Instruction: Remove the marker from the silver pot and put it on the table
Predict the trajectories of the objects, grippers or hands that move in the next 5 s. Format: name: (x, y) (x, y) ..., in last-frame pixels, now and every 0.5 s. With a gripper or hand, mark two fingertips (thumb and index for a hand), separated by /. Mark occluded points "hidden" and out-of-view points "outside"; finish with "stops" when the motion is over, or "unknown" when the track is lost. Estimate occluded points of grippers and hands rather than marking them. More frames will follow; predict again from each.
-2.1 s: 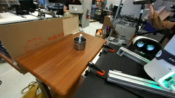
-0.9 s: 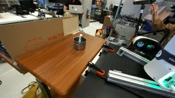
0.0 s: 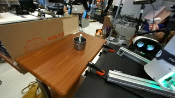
white marker with black cap: (80, 41) (80, 41) (80, 41) (80, 41) (80, 41) (80, 41) (79, 40) (78, 38) (77, 32) (75, 27) (73, 26)
operator's hand: (153, 24)/(149, 23) (158, 28)/(153, 27) (160, 31)/(155, 29) (160, 32)/(155, 30) (159, 33)/(154, 32) (158, 34)/(154, 33) (158, 34)/(154, 33) (158, 32)/(153, 31) (157, 26)/(152, 25) (156, 21)/(152, 20) (155, 20)/(150, 18)
gripper: (84, 18)/(71, 14) (80, 26)/(67, 24) (83, 33)/(71, 32) (85, 35)/(73, 33) (86, 35)/(75, 33) (86, 36)/(75, 35) (84, 37)/(78, 36) (81, 37)/(78, 36) (80, 35)/(77, 34) (78, 24)/(75, 23) (74, 20)/(71, 19)

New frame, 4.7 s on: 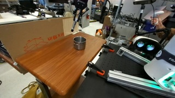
white marker with black cap: (74, 25) (72, 28) (68, 30) (63, 31) (57, 35) (57, 41) (61, 46) (66, 52) (68, 51) (71, 51) (71, 51)
operator's hand: (156, 19)/(151, 17) (153, 21)/(149, 20) (151, 24)/(146, 23) (147, 29)/(142, 27) (145, 33)/(140, 32) (145, 36)/(141, 35) outside outside outside outside (153, 34)/(149, 33)
gripper: (78, 21)/(74, 20) (73, 21)/(69, 20) (71, 23)/(67, 22) (66, 26)/(61, 26) (60, 31)/(56, 31) (58, 37)/(54, 38) (63, 44)/(59, 45) (67, 49)/(64, 50) (67, 48)/(63, 50) (70, 46)/(59, 51) (69, 44)/(57, 49)

